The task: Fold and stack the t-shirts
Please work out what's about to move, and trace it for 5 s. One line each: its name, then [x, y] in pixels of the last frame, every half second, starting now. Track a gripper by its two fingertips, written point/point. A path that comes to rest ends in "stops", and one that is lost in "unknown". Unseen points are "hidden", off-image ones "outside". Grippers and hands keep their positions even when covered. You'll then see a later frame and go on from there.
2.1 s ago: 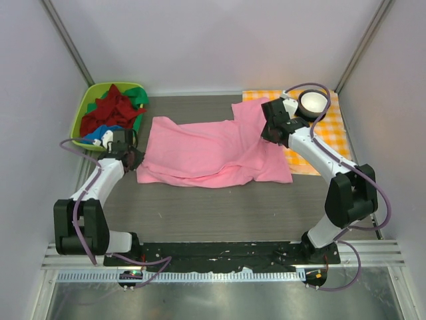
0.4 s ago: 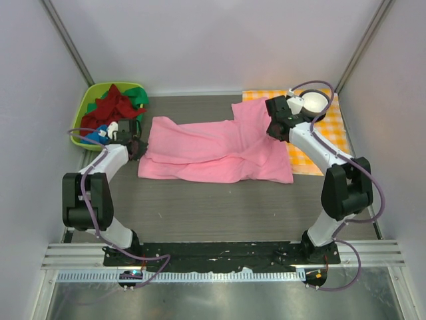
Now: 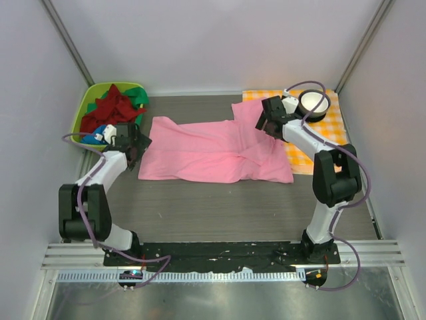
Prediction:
robot's left gripper: [136, 161]/[147, 143] [147, 170]/[162, 153] [148, 173]/[163, 157] [147, 173]/[163, 157] [146, 173]/[162, 157] stops
robot's right gripper: [265, 127]/[284, 136] [258, 151]/[275, 157] [260, 161]/[271, 165] [261, 160]/[267, 163] [262, 161]/[263, 162] [259, 160]/[267, 163] [259, 160]/[266, 163] [259, 164]/[263, 165] [260, 165]/[260, 165] [250, 135]/[250, 135] [230, 135]/[248, 140]

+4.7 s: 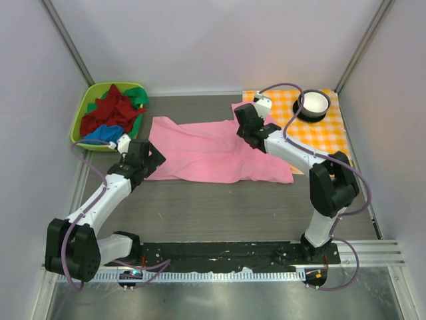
robot's left gripper: [145, 173]/[161, 158] [144, 175]/[161, 159] [146, 191]/[164, 177] [145, 190]/[161, 175] [142, 183]/[158, 167] [135, 186]/[148, 169] [139, 179]/[148, 168] [144, 173]/[144, 173] [143, 174]/[143, 174] stops
robot's right gripper: [246, 129]/[246, 129] [237, 135]/[257, 140] [267, 165]/[288, 173] [269, 170]/[290, 178] [268, 173]/[288, 180] [268, 174]/[288, 181] [268, 176]/[289, 183] [282, 180]/[301, 190] [285, 180]/[303, 190] [283, 174]/[300, 184] [289, 176]/[292, 178]

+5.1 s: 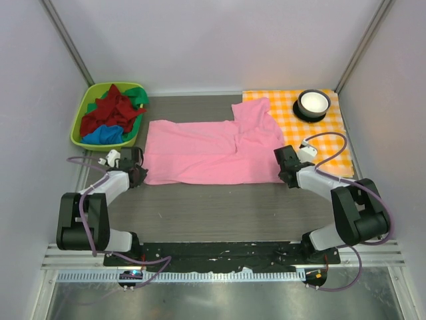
pink t-shirt: [218, 149] [219, 163] [219, 173] stops
robot's left gripper: [142, 177]/[142, 177] [139, 193]/[139, 193] [135, 204]/[136, 202] [128, 218]/[141, 198] [133, 170]/[146, 152] [144, 149]/[152, 138] [147, 143]/[153, 136] [146, 145]/[150, 141] [145, 146]/[148, 143] [145, 146]/[145, 146] [142, 148]/[150, 142]
robot's right gripper: [290, 177]/[291, 178] [293, 193]/[294, 193] [287, 210]/[288, 210] [287, 201]/[303, 210] [267, 136]/[286, 146] [264, 102]/[284, 109] [263, 107]/[283, 113] [261, 110]/[280, 116] stops

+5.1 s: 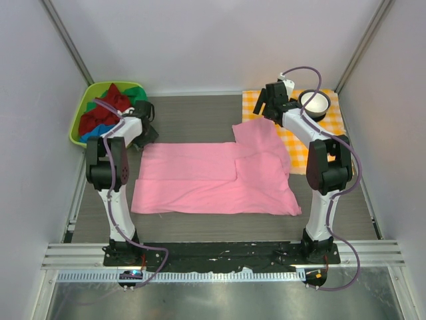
robot's left gripper: [142, 149]/[152, 141] [142, 149]/[152, 141] [148, 142]/[149, 141] [146, 145]/[146, 145] [145, 144]/[145, 144] [145, 143]/[145, 143] [145, 143]/[145, 143] [146, 144]/[146, 144] [146, 144]/[146, 144] [141, 141]/[141, 141] [139, 159]/[139, 159]
robot's right gripper: [260, 110]/[279, 117] [260, 111]/[279, 117] [260, 111]/[279, 117] [260, 120]/[278, 126] [260, 115]/[278, 121] [261, 109]/[276, 115] [265, 113]/[274, 116] [265, 115]/[271, 117] [268, 117]/[268, 117] [281, 111]/[281, 111] [295, 132]/[295, 132]

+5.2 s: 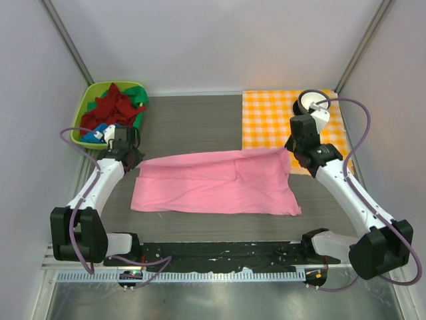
robot's left gripper: [137, 160]/[137, 160] [137, 180]/[137, 180] [133, 189]/[139, 184] [125, 190]/[142, 174] [132, 185]/[147, 169] [132, 184]/[148, 168] [133, 184]/[148, 168] stops
robot's right gripper: [295, 141]/[295, 141] [296, 172]/[296, 172] [300, 186]/[300, 186] [283, 180]/[302, 189] [265, 174]/[271, 176] [260, 175]/[267, 177] [263, 181]/[267, 183] [258, 189]/[258, 189] [246, 205]/[250, 205] [256, 182]/[267, 184] [273, 183]/[282, 185]

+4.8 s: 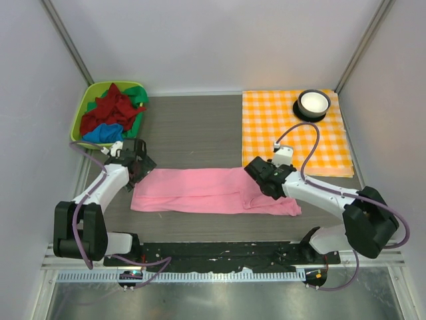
pink t-shirt: [217, 190] [217, 190] [217, 192] [218, 193] [218, 193] [218, 193] [218, 193] [219, 191] [224, 178] [212, 163] [205, 166]
robot's right gripper: [274, 180]/[283, 182] [273, 192]/[281, 194] [264, 206]/[273, 207] [264, 217]/[273, 218] [274, 173]/[291, 183] [275, 168]/[291, 178] [276, 169]/[288, 175] [284, 167]/[284, 167] [275, 135]/[276, 135] [249, 103]/[249, 103] [217, 108]/[218, 108]

